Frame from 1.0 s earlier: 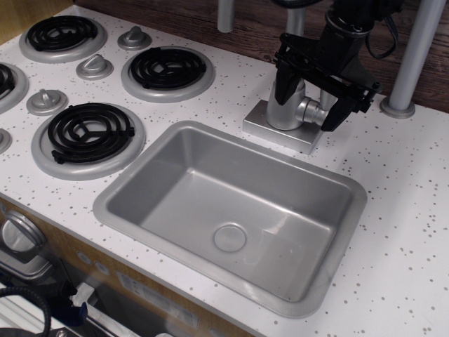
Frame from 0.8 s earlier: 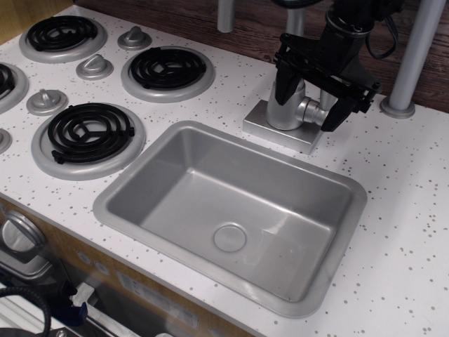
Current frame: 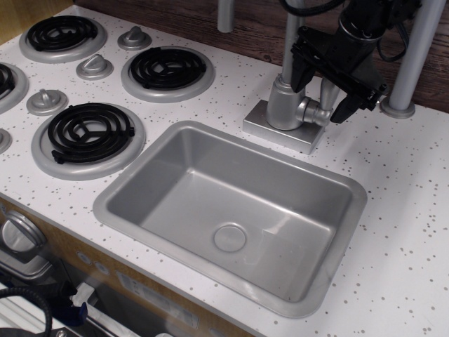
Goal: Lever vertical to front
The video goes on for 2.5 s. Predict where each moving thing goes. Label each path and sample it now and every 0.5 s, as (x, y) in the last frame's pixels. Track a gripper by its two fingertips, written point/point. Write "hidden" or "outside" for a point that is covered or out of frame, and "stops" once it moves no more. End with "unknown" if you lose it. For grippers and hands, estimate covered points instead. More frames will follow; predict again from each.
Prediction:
silver faucet lever: (328, 96) (327, 96) (327, 96) (319, 113) (312, 132) (312, 132)
black robot gripper: (295, 91)/(335, 121) (304, 88)/(336, 112) (312, 87)/(333, 103) (300, 113)/(323, 127) (290, 145)/(315, 156) (272, 139)/(318, 159)

